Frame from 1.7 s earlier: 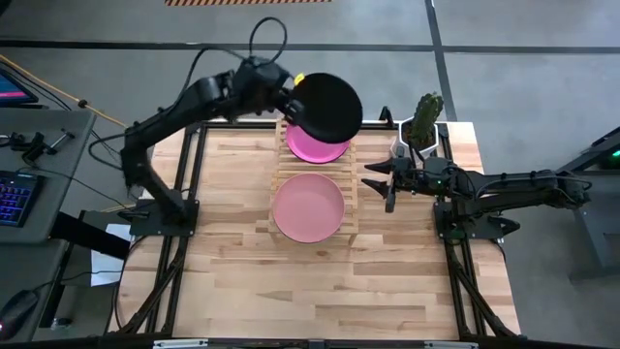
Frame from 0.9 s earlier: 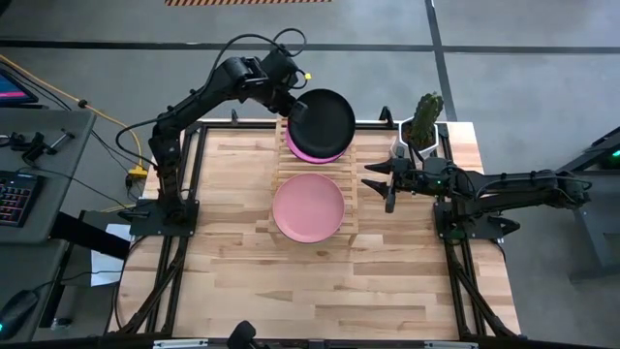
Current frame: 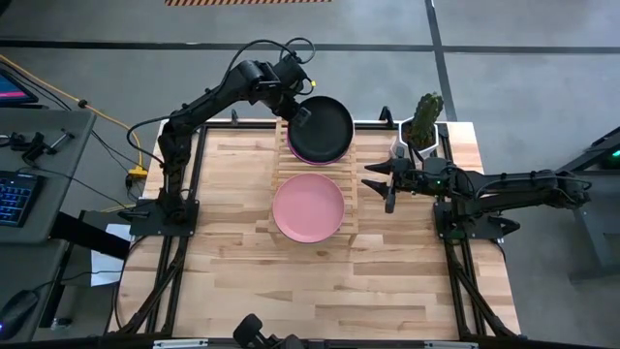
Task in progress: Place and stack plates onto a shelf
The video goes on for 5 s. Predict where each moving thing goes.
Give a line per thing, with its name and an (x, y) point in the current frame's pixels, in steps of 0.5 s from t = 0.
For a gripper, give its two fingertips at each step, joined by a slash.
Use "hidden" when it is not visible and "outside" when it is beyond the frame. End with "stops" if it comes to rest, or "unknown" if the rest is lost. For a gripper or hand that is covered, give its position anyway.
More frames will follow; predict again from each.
robot's left gripper: (293, 114)/(293, 114) (289, 107)/(294, 111) (288, 88)/(293, 95) (284, 150)/(286, 159) (268, 174)/(269, 182) (268, 178)/(269, 187) (245, 178)/(246, 187) (237, 181)/(237, 190) (242, 188)/(242, 196) (244, 192)/(243, 200) (244, 186)/(244, 193)

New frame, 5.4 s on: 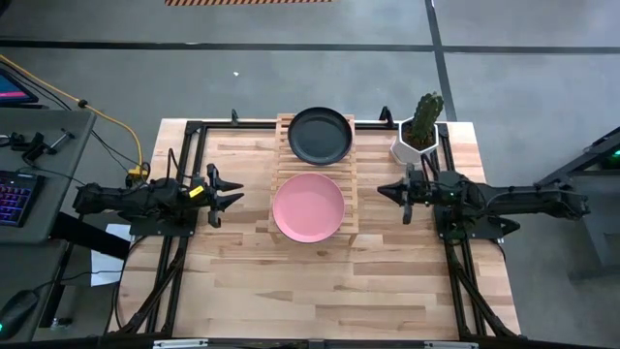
robot's right gripper: (377, 189)/(377, 189) (380, 199)/(380, 198) stops

